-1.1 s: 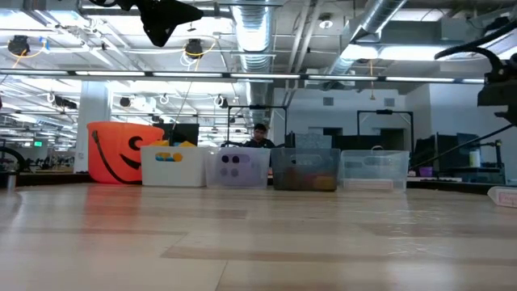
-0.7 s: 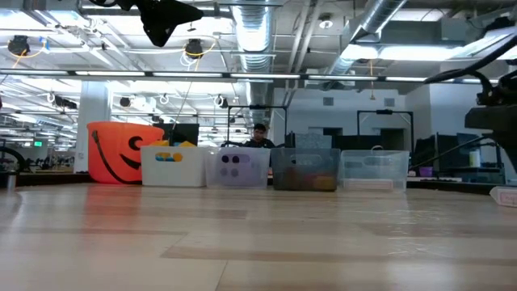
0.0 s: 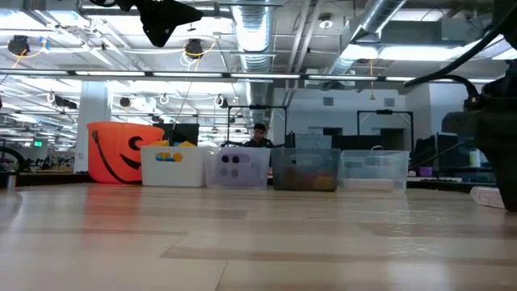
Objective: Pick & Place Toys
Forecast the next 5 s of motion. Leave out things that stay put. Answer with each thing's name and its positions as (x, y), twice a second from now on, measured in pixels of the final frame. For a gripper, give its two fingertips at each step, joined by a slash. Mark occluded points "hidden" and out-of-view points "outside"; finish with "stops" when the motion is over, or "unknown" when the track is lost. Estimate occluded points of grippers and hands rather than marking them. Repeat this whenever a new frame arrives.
small pink and white box: (494, 198) (437, 105) (388, 107) (358, 123) (359, 138) (365, 158) (371, 175) stops
robot's left gripper: (200, 14)/outside (200, 16)/outside (200, 17)/outside (192, 31)/outside (187, 39)/(176, 3) (194, 29)/outside outside outside outside (123, 16)/outside (120, 29)/(96, 1)
robot's right gripper: outside (405, 108)/(450, 112) (366, 113)/(398, 107) (329, 129)/(354, 127) (350, 141)/(379, 134) (344, 140)/(372, 130) (355, 50)/(376, 54) outside outside/(346, 23) (430, 1)/(384, 51) (459, 0)/(406, 49)

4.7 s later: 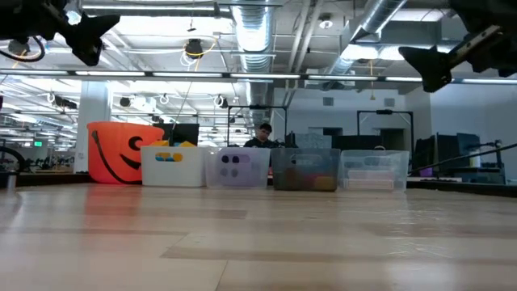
robot's left gripper: (119, 16)/outside (121, 35)/(99, 7) (128, 58)/(107, 32) stops
robot's right gripper: (447, 2)/(397, 50) outside/(411, 48) stops

